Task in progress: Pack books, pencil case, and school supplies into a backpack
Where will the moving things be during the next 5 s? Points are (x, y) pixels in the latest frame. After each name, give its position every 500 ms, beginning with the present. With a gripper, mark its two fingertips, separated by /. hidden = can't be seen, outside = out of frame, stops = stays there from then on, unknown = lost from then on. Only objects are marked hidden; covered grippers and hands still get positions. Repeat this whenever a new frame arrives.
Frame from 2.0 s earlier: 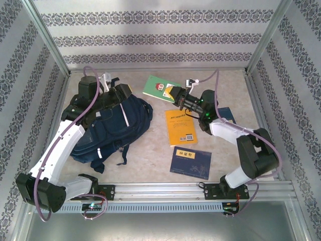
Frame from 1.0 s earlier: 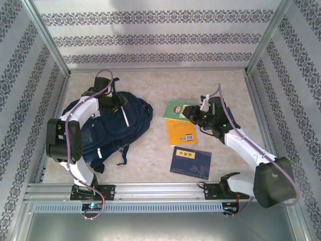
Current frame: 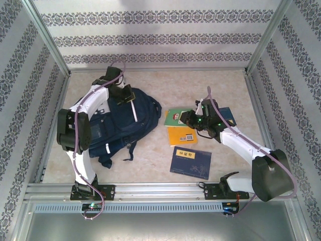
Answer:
navy backpack: (118, 122) (122, 121) (126, 121) (129, 118) (130, 113) (131, 108) (134, 105) (137, 104) (136, 104) (130, 107) (122, 115)
green book: (180, 117) (174, 118) (169, 119) (164, 118) (159, 116) (155, 113) (148, 110) hidden hidden hidden hidden
orange book: (181, 128) (184, 131) (186, 135) (187, 138) stops
indigo book with yellow label: (191, 163) (193, 165) (196, 168) (198, 170) stops
robot's left gripper: (135, 97)/(136, 97) (138, 95)/(139, 95) (139, 98)/(139, 98) (136, 96)/(136, 96) (137, 85)/(137, 85) (132, 78)/(132, 78) (135, 76)/(135, 76) (136, 75)/(136, 75) (131, 74)/(132, 74) (127, 78)/(127, 78) (124, 88)/(129, 88)
robot's right gripper: (185, 114)/(187, 115) (197, 109)/(200, 110) (178, 115)/(180, 115) (158, 120)/(160, 121) (136, 117)/(138, 117) (151, 112)/(153, 113) (148, 106)/(150, 107) (134, 103)/(136, 104) (130, 101)/(140, 106) (154, 97)/(165, 101) (179, 114)/(193, 116)

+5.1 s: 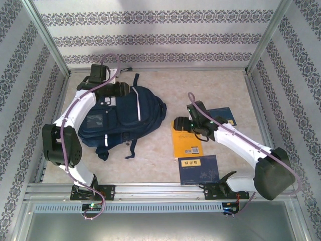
orange book: (187, 139) (187, 139) (186, 138) (182, 132) (179, 127) (176, 123) stops
indigo book with yellow label: (199, 170) (199, 170) (197, 169) (189, 163) (181, 157) (173, 153) (170, 154) (169, 154) (169, 153) (169, 148) (169, 145)
robot's left gripper: (124, 89)/(130, 89) (130, 99)/(138, 98) (135, 116)/(142, 115) (140, 127)/(148, 126) (152, 145)/(160, 146) (154, 150)/(161, 150) (155, 150)/(160, 150) (155, 150)/(160, 150) (155, 149)/(161, 149) (147, 143)/(157, 142) (148, 146)/(158, 142)
robot's right gripper: (182, 121)/(196, 122) (183, 149)/(198, 150) (178, 155)/(193, 156) (161, 137)/(174, 139) (187, 130)/(200, 134) (190, 141)/(201, 146) (186, 145)/(193, 148) (188, 145)/(190, 146) (190, 145)/(190, 145) (190, 141)/(191, 141) (190, 141)/(190, 142)

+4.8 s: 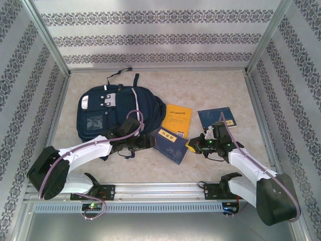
indigo book with yellow label: (169, 145) (170, 144) (171, 143) (167, 128) (165, 123) (164, 119) (168, 119) (172, 119) (183, 125) (188, 127) (188, 127)
robot's left gripper: (146, 146)/(156, 144) (154, 143)/(161, 138) (159, 134)/(160, 133) (154, 121)/(155, 120) (152, 119)/(152, 118) (149, 116)/(150, 115) (149, 115)/(149, 114) (148, 119)/(150, 116) (132, 106)/(141, 102) (138, 97)/(145, 95) (142, 100)/(145, 99)
robot's right gripper: (190, 142)/(191, 143) (190, 142)/(190, 143) (190, 142)/(193, 147) (181, 134)/(189, 144) (180, 121)/(183, 130) (180, 114)/(181, 120) (178, 113)/(178, 117) (181, 115)/(182, 116) (197, 123)/(198, 124) (201, 124)/(202, 125) (201, 124)/(203, 125)

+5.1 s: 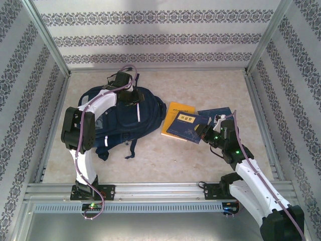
navy backpack: (120, 116) (126, 116) (132, 116) (135, 119) (136, 120) (133, 119) (129, 118) (121, 119) (115, 122) stops
orange book: (179, 121) (182, 122) (185, 123) stops
indigo book with yellow label: (188, 127) (188, 125) (188, 122) (172, 125) (156, 120) hidden hidden hidden hidden hidden hidden
robot's left gripper: (142, 100)/(145, 99) (141, 96)/(141, 96) (133, 89)/(133, 89) (137, 95)/(137, 95) (138, 95)/(139, 95) (137, 92)/(137, 92) (131, 92)/(131, 92) (118, 94)/(119, 94) (128, 98)/(137, 97) (168, 112)/(177, 111) (173, 115)/(181, 113)
robot's right gripper: (201, 124)/(202, 125) (204, 125)/(206, 126) (204, 118)/(205, 119) (184, 120)/(185, 120) (164, 112)/(166, 113) (140, 110)/(141, 111) (136, 109)/(150, 113) (167, 106)/(181, 111) (194, 115)/(209, 122) (195, 118)/(208, 126) (193, 116)/(203, 124)

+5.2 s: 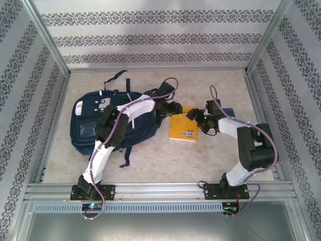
orange book: (184, 123) (183, 123) (182, 123) (182, 123) (181, 122) (180, 121) (180, 120) (180, 120) (181, 110) (169, 106) (167, 106)
robot's left gripper: (174, 115)/(182, 113) (172, 116)/(181, 114) (170, 117)/(180, 115) (170, 118)/(180, 116) (171, 119)/(178, 117) (170, 119)/(176, 117) (172, 119)/(177, 118) (170, 117)/(178, 115) (157, 104)/(168, 101) (152, 105)/(160, 103) (157, 104)/(158, 103)
robot's right gripper: (193, 115)/(203, 123) (192, 115)/(201, 123) (191, 115)/(201, 123) (191, 115)/(200, 123) (190, 115)/(198, 124) (189, 111)/(196, 120) (184, 111)/(188, 120) (187, 118)/(189, 120) (189, 106)/(190, 107) (176, 102)/(177, 102) (176, 100)/(176, 100)

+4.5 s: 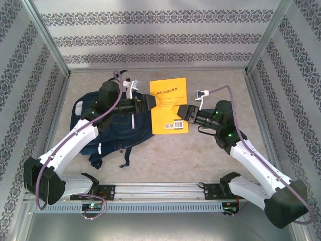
orange book: (169, 106) (167, 106) (166, 105) (160, 103) (153, 100) (147, 97) (146, 94) (145, 92) (144, 93) (141, 93) (153, 99)
robot's left gripper: (152, 105)/(160, 103) (157, 104)/(158, 103) (158, 103)/(158, 103) (154, 104)/(154, 104) (145, 97)/(145, 97) (141, 97)/(141, 96) (137, 94)/(137, 93) (138, 94)/(138, 93) (136, 95)/(136, 94) (134, 95)/(135, 94) (131, 102)/(136, 99)
robot's right gripper: (177, 102)/(178, 102) (176, 100)/(176, 100) (174, 100)/(175, 100) (177, 98)/(181, 100) (179, 96)/(183, 101) (177, 97)/(182, 101) (175, 101)/(181, 105) (163, 94)/(164, 98) (160, 94)/(159, 97) (156, 94)/(156, 96) (165, 98)/(165, 99)

